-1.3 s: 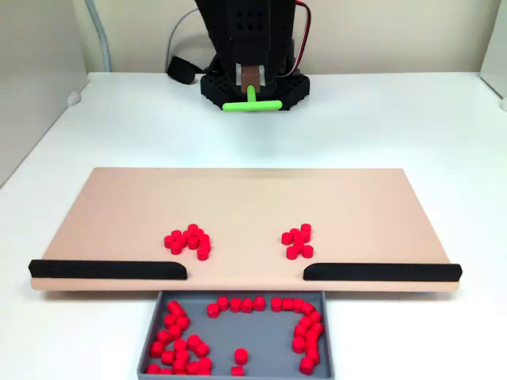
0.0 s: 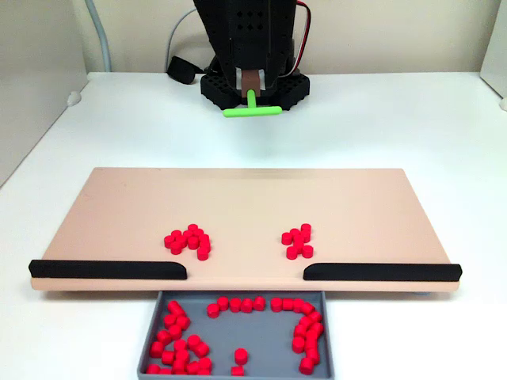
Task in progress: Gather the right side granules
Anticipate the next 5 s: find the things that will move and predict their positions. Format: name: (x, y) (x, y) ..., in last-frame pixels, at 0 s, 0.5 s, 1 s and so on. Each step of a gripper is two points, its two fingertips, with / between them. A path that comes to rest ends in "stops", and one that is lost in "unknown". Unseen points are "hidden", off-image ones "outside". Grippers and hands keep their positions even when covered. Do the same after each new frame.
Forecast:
green T-shaped pusher with brown grip: (251, 96) (251, 96) (250, 96) (248, 99) (207, 127) (166, 154) (134, 181) (137, 201) (140, 221) (149, 233) (167, 238)
cluster of red granules: (189, 241) (189, 241) (189, 241) (189, 241) (189, 241) (189, 241) (189, 241) (190, 241) (191, 241) (200, 243) (219, 245)
gripper: (239, 80)/(250, 80) (239, 79)/(249, 79) (236, 80)/(248, 80) (235, 81)/(245, 82) (204, 90)/(214, 90) (110, 132)/(120, 129) (90, 178)/(98, 171) (71, 211)/(79, 204) (94, 222)/(100, 216) (105, 237)/(112, 229) (133, 243)/(139, 234)

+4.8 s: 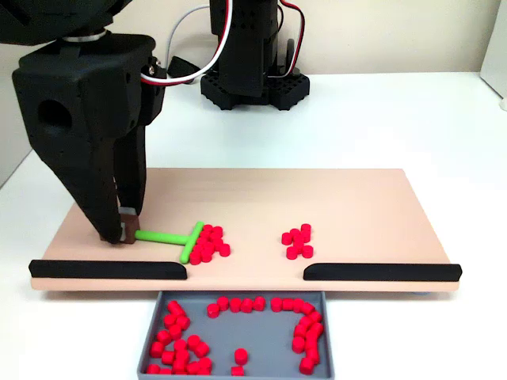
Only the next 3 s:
green T-shaped pusher with brown grip: (157, 237) (178, 238) (179, 229) (174, 182) (204, 152) (234, 123) (252, 105)
cluster of red granules: (208, 245) (231, 247) (236, 248) stops
gripper: (122, 242)/(128, 234) (149, 245)/(153, 237) (132, 240)/(137, 233) (143, 156)/(154, 152) (236, 84)/(248, 84) (245, 83)/(257, 83) (242, 87)/(253, 88)

